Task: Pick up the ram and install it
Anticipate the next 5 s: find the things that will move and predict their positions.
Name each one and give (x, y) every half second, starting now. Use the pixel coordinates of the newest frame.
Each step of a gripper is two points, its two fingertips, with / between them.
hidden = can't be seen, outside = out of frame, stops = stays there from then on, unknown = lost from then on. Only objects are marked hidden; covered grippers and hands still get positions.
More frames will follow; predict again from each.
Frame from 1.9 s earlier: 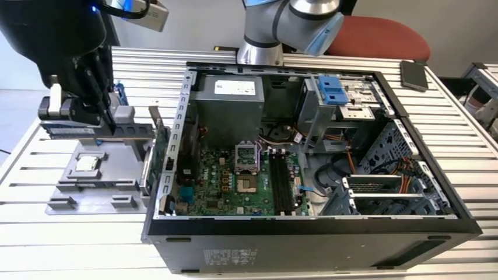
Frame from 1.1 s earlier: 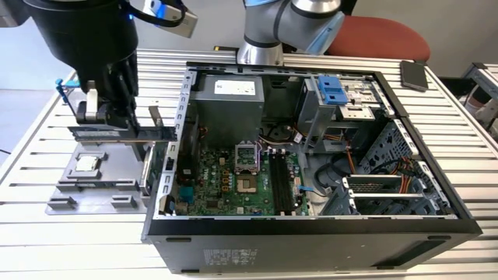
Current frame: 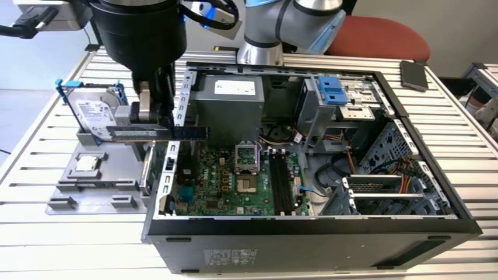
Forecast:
RAM stick: (158, 134) (171, 133) (184, 133) (196, 132) (208, 131) (219, 130) (229, 129) (238, 128) (247, 127) (257, 125) (267, 124)
gripper: (167, 132)/(167, 132) (180, 132)/(180, 132) (192, 132)/(192, 132) (204, 131)/(204, 131) (215, 131)/(215, 131) (225, 130)/(225, 130) (235, 129)/(235, 129) (244, 128)/(244, 128) (253, 127)/(253, 127) (263, 126)/(263, 126) (273, 125)/(273, 125)

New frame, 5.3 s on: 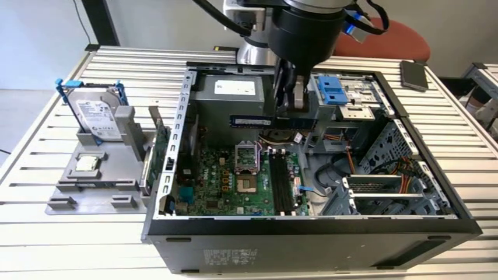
RAM stick: (273, 123) (284, 120) (294, 119) (300, 117) stops
gripper: (278, 123)/(278, 123) (289, 120)/(289, 120) (300, 118)/(300, 118) (306, 118)/(306, 118) stops

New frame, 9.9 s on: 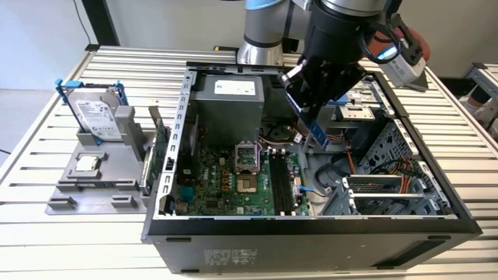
RAM stick: (306, 118) (306, 119) (307, 119) (307, 120) (308, 120) (308, 120) (308, 120) (308, 121) (309, 124) (310, 127) (310, 129)
gripper: (307, 119)/(307, 119) (307, 119)/(307, 119) (307, 119)/(307, 119) (308, 119)/(308, 119) (308, 119)/(308, 119) (308, 120)/(308, 120) (309, 120)/(309, 120) (309, 120)/(309, 120) (311, 122)/(311, 122) (310, 126)/(310, 126) (310, 128)/(310, 128)

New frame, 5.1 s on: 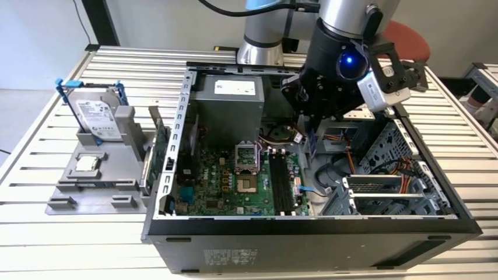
RAM stick: (310, 130) (310, 130) (310, 131) (310, 131) (310, 132) (309, 134) (307, 138) (306, 141) (305, 144) (303, 148) (300, 156)
gripper: (310, 129)/(310, 129) (310, 129)/(310, 129) (310, 130)/(310, 130) (310, 130)/(310, 130) (310, 130)/(310, 130) (309, 132)/(309, 132) (308, 136)/(308, 136) (306, 139)/(306, 139) (305, 143)/(305, 143) (303, 146)/(303, 146) (300, 152)/(300, 152)

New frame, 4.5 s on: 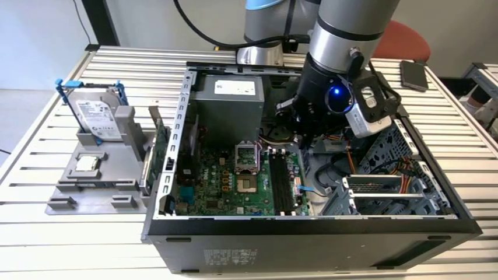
RAM stick: (303, 148) (300, 156) (299, 163) (298, 170) (297, 172) (295, 173) (294, 175) (293, 177) (292, 179) stops
gripper: (303, 146)/(303, 146) (300, 152)/(300, 152) (300, 161)/(300, 161) (299, 167)/(299, 167) (297, 169)/(297, 169) (296, 170)/(296, 170) (295, 173)/(295, 173) (294, 175)/(294, 175) (293, 177)/(293, 177) stops

